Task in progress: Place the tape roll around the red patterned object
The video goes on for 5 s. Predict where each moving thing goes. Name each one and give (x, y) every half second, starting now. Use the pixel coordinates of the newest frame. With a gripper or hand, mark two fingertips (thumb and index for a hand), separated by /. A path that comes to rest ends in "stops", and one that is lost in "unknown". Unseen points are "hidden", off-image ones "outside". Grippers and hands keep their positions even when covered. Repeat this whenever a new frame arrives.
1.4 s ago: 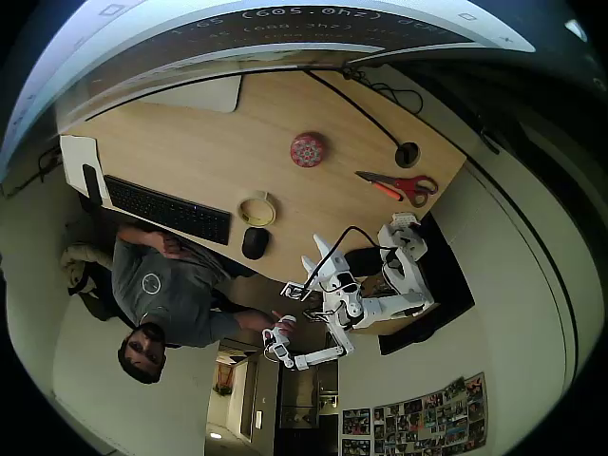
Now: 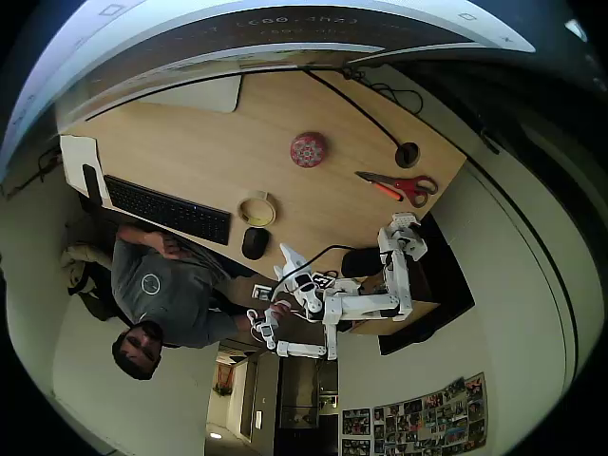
beige tape roll: (257, 209) (257, 209) (257, 209) (257, 209) (257, 209) (257, 209) (257, 209) (257, 209) (263, 207) (271, 208) (266, 224)
white robot gripper: (281, 244)/(275, 266) (279, 224)/(271, 246) (283, 213)/(269, 236) (302, 214)/(279, 230) (306, 210)/(280, 223) (306, 207)/(278, 218) (299, 209)/(268, 217) (294, 203)/(266, 212) (290, 199)/(270, 208) (289, 201)/(278, 208) (285, 213)/(278, 221)
human hand on the right: (260, 320)/(252, 315) (256, 315)/(247, 309) (257, 313)/(249, 306) (264, 308)/(257, 299) (262, 305)/(257, 297) (260, 305)/(254, 297) (253, 305)/(246, 297) (252, 302)/(247, 294) (252, 302)/(248, 293) (253, 305)/(250, 298) (256, 316)/(253, 309)

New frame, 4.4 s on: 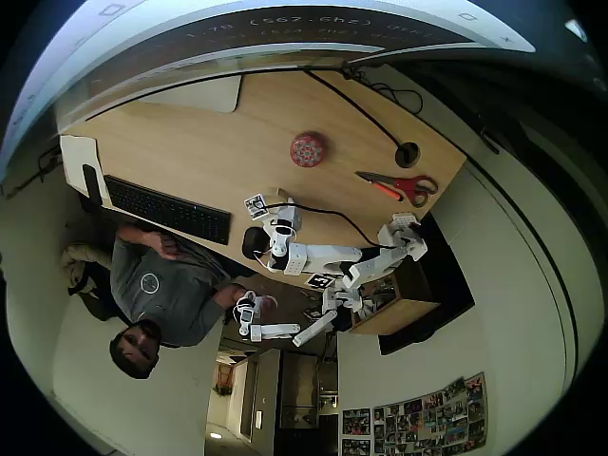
beige tape roll: (272, 205) (267, 221) (271, 232) (284, 225) (297, 204) (308, 181) (311, 167) (311, 164) (308, 152) (306, 143) (306, 143)
white robot gripper: (290, 199)/(278, 205) (286, 211)/(278, 218) (291, 219)/(284, 228) (306, 210)/(298, 219) (321, 188)/(311, 197) (334, 164)/(321, 172) (337, 150)/(323, 159) (335, 147)/(322, 157) (335, 147)/(315, 161) (323, 187)/(300, 207) (309, 235)/(289, 257)
human hand on the right: (253, 303)/(250, 295) (255, 314)/(253, 307) (262, 321)/(259, 314) (268, 319)/(266, 313) (272, 310)/(270, 304) (274, 299)/(271, 292) (273, 292)/(270, 284) (271, 290)/(268, 283) (271, 294)/(262, 287) (273, 315)/(261, 314) (275, 335)/(263, 339)

